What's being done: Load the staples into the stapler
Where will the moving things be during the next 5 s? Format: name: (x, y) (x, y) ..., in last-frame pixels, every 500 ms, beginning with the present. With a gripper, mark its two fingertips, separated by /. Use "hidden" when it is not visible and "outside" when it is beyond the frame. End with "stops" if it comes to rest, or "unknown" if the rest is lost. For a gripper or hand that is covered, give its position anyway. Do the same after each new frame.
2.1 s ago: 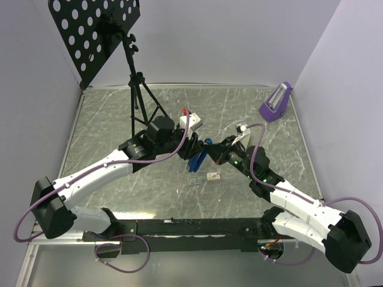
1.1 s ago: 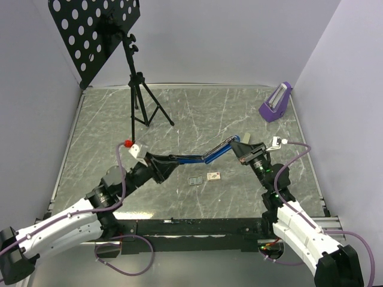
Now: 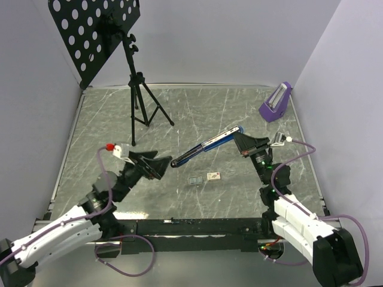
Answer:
blue stapler: (207, 146) (199, 154) (191, 161) (183, 169) (177, 168) (162, 166) (157, 173) (158, 176) stops
robot's left gripper: (157, 151)/(171, 156) (187, 133)/(201, 144) (198, 143)/(206, 151) (196, 149)/(202, 155) (196, 152)/(197, 153) (176, 150)/(177, 151) (176, 162)/(176, 163) (176, 170)/(177, 171) (172, 163)/(178, 177) (169, 142)/(182, 159) (137, 134)/(159, 142)
robot's right gripper: (233, 130)/(233, 130) (220, 136)/(220, 136) (209, 141)/(209, 141) (202, 146)/(203, 146) (201, 147)/(201, 148) (199, 152)/(201, 154) (204, 163)/(207, 165) (210, 159)/(217, 157) (214, 165)/(224, 162) (213, 167)/(226, 162) (198, 165)/(210, 155)

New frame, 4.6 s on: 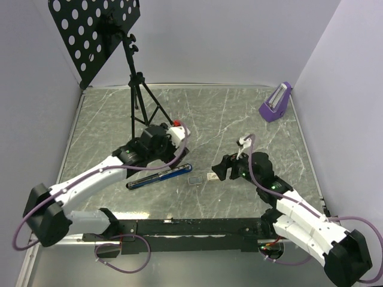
blue stapler: (159, 177) (159, 177) (159, 177) (158, 172) (157, 167) (159, 174) stops
robot's left gripper: (168, 140)/(182, 157) (131, 134)/(154, 140) (107, 131)/(131, 130) (108, 130)/(131, 129) (110, 130)/(132, 129) (111, 130)/(133, 130) (106, 130)/(129, 129) (99, 134)/(121, 129) stops
robot's right gripper: (212, 167)/(226, 162) (195, 163)/(206, 153) (176, 166)/(182, 154) (177, 172)/(179, 167) (168, 176)/(170, 174) (168, 190)/(171, 187) (168, 187)/(185, 175) (186, 170)/(204, 164) (189, 178)/(199, 175) (192, 179)/(198, 178) (194, 179)/(197, 178)

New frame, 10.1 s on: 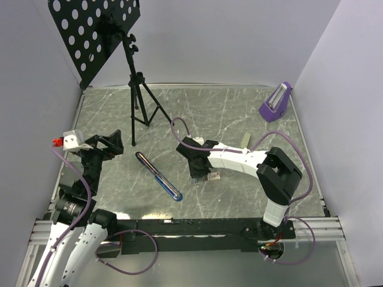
robot's right gripper: (196, 177)/(199, 176) (195, 178)/(198, 177) (195, 179)/(198, 179) (196, 179)/(198, 179) (192, 173)/(194, 173) (170, 178)/(172, 177) (166, 183)/(167, 182) stops

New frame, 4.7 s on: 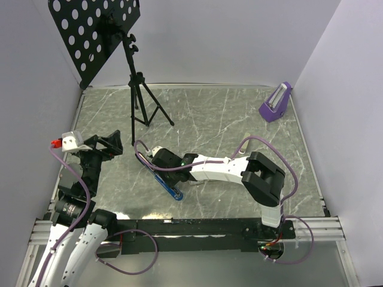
robot's right gripper: (167, 183)/(169, 181) (167, 183)/(169, 181) (167, 183)/(169, 181) (167, 183)/(170, 181) (165, 185)/(173, 178) (162, 176)/(170, 169) (165, 179)/(172, 172) (166, 181)/(174, 173) (172, 187)/(180, 179) (175, 192)/(183, 184) (174, 191)/(182, 182)

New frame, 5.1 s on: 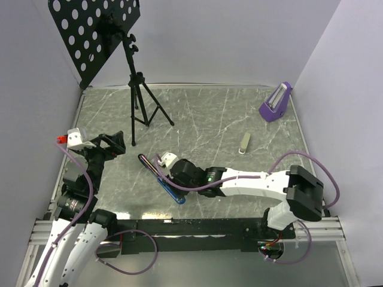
blue stapler: (162, 179) (162, 179) (161, 178) (160, 175) (160, 176) (160, 176) (161, 176) (165, 176) (170, 178) stops
robot's left gripper: (100, 137)/(121, 131) (114, 140)/(133, 133) (120, 151)/(135, 139) (126, 163)/(138, 149) (129, 166)/(141, 152) (133, 161)/(139, 155) (132, 160)/(136, 156) (135, 155)/(139, 151) (152, 158)/(160, 150) (153, 168)/(166, 159) (147, 170)/(166, 162)
robot's right gripper: (172, 190)/(178, 183) (176, 198)/(180, 192) (175, 190)/(179, 184) (176, 187)/(179, 182) (181, 189)/(183, 186) (181, 189)/(183, 186) (181, 189)/(182, 186) (182, 189)/(183, 186) (181, 188)/(183, 186) (179, 187)/(181, 184) (175, 183)/(176, 181)

